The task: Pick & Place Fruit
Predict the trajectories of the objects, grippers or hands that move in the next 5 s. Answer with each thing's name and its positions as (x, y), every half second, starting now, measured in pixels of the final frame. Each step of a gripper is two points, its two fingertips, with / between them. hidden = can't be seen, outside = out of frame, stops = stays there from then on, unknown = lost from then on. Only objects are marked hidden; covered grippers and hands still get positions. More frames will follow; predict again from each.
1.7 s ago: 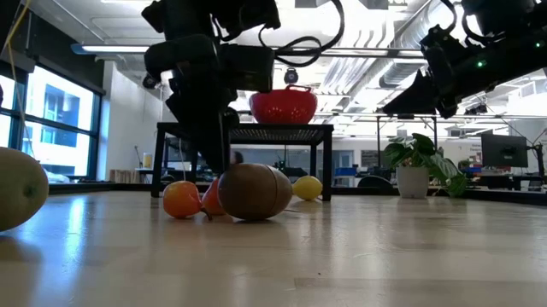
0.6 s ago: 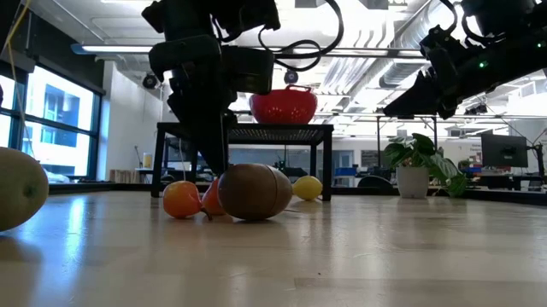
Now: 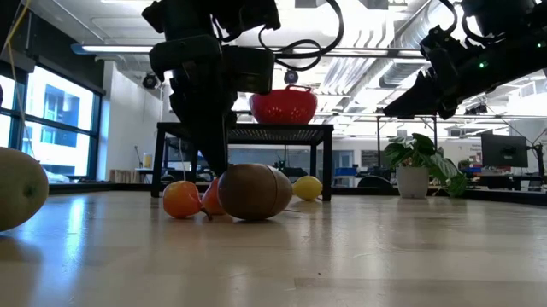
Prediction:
small orange-red pear: (217, 197) (213, 185) (237, 136) (286, 56) (294, 54) (298, 83) hidden hidden hidden hidden hidden
robot's left gripper: (223, 173)/(222, 172) (221, 173)/(221, 173) (236, 118)/(236, 118) (288, 34)/(288, 34) (289, 45)/(289, 45) (299, 73)/(299, 73) (295, 94)/(295, 94) (291, 97)/(291, 97) (291, 94)/(298, 93) (300, 70)/(307, 68) (317, 50)/(318, 50)

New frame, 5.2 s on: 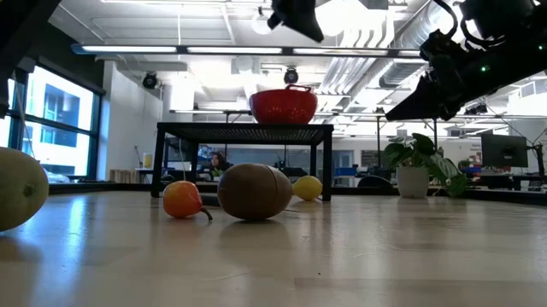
brown kiwi: (255, 192) (255, 192) (255, 192) (255, 192) (255, 192) (255, 192) (255, 192) (255, 192) (255, 192) (260, 192) (273, 192)
robot's left gripper: (319, 41)/(320, 41) (315, 13)/(315, 13) (280, 18)/(280, 18) (258, 83)/(258, 83) (253, 91)/(262, 86) (241, 100)/(275, 79) (244, 100)/(279, 81) (244, 104)/(279, 87) (232, 151)/(266, 148) (237, 171)/(271, 171) (237, 193)/(270, 198)
robot's right gripper: (386, 117)/(386, 117) (392, 130)/(392, 130) stops

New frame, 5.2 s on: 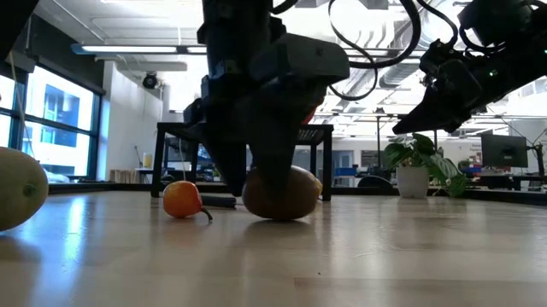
brown kiwi: (280, 193) (281, 193) (281, 193) (281, 193) (281, 193) (280, 193) (280, 193) (280, 193) (280, 192) (287, 171) (312, 88)
robot's left gripper: (239, 193)/(272, 198) (241, 191)/(267, 198) (254, 186)/(267, 190) (267, 186)/(264, 190) (282, 186)/(280, 186) (281, 189)/(279, 190) (278, 189)/(279, 190) (278, 189)/(279, 190) (278, 189)/(279, 190) (281, 177)/(282, 175) (310, 83)/(315, 73)

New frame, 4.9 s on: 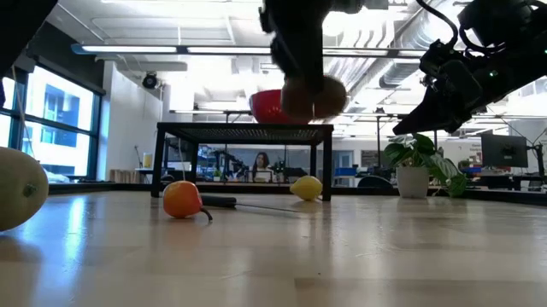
brown kiwi: (314, 97) (305, 51) (293, 49) (291, 74) (292, 85) (289, 90) (286, 94) hidden hidden hidden hidden
robot's left gripper: (308, 102)/(313, 92) (295, 40)/(304, 33) (287, 53)/(299, 49) (285, 70)/(299, 67) (283, 87)/(298, 85) (277, 90)/(293, 88) (276, 90)/(292, 89) (276, 90)/(294, 88) (279, 89)/(297, 86) (285, 63)/(303, 57) (292, 42)/(305, 37)

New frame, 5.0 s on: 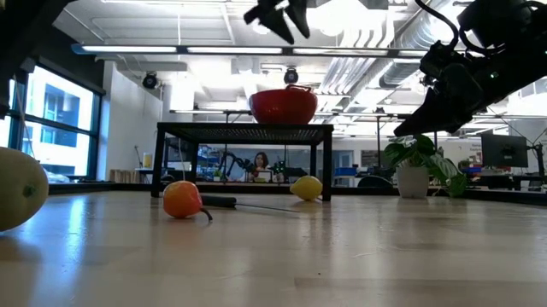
robot's left gripper: (292, 42)/(305, 37) (289, 32)/(291, 31) (254, 72)/(254, 72) (296, 107)/(296, 107) (289, 155)/(289, 155) (310, 175)/(310, 175) (266, 151)/(266, 151) (272, 142)/(272, 142) (275, 168)/(275, 168) (285, 169)/(285, 169) (289, 168)/(289, 168)

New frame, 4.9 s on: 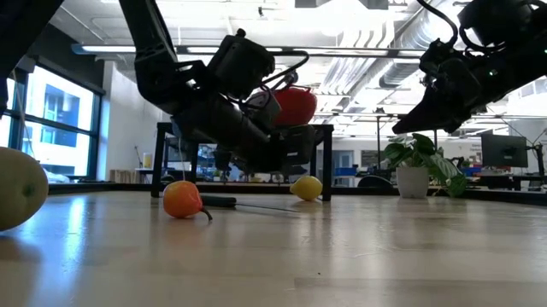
yellow lemon: (307, 188) (307, 188) (307, 188) (308, 188) (309, 188) (309, 188) (310, 188) (316, 188) (326, 188) (332, 188) (331, 188)
robot's left gripper: (289, 168)/(289, 168) (293, 172)/(293, 172) (283, 179)/(283, 179) (286, 182)/(286, 182) (298, 189)/(298, 189) (283, 181)/(283, 181) (288, 179)/(288, 179) (297, 179)/(297, 179) (295, 173)/(295, 173) (298, 173)/(298, 173) (299, 169)/(299, 169)
robot's right gripper: (392, 130)/(392, 130) (392, 130)/(392, 130) (392, 130)/(392, 130) (392, 130)/(392, 130) (392, 130)/(392, 130) (392, 130)/(392, 130) (392, 130)/(392, 130) (392, 130)/(392, 130) (392, 130)/(392, 130) (392, 130)/(392, 130) (380, 135)/(380, 135)

